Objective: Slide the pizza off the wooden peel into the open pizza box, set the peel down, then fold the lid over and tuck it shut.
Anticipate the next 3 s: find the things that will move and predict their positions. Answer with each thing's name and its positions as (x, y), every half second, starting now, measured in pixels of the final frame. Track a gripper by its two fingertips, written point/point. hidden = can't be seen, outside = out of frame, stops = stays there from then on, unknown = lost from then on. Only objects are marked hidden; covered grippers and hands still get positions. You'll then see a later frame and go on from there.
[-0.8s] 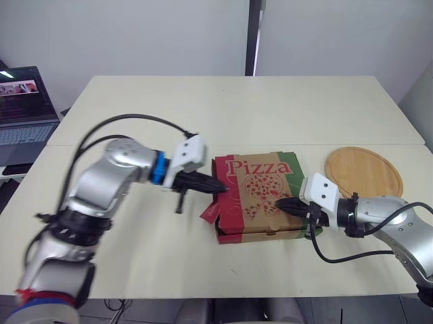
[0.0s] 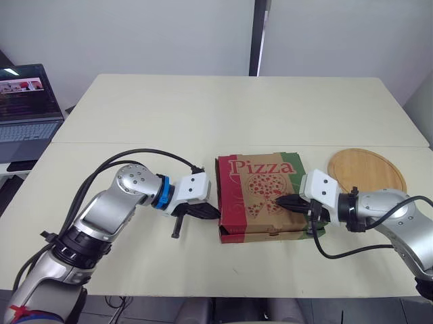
pizza box: (266, 198) (265, 198) (266, 198) (266, 198) (262, 200) (257, 201) (258, 201)
left gripper: (221, 216)/(220, 213) (212, 214)/(211, 212) (229, 211)/(228, 209) (206, 184)/(206, 182) (206, 198)/(205, 196) (207, 204)/(207, 201) (209, 211)/(208, 207)
right gripper: (275, 201)/(277, 199) (273, 205)/(275, 202) (273, 211)/(274, 208) (312, 178)/(313, 176) (315, 205)/(316, 203) (306, 215)/(306, 212) (307, 213)/(309, 209)

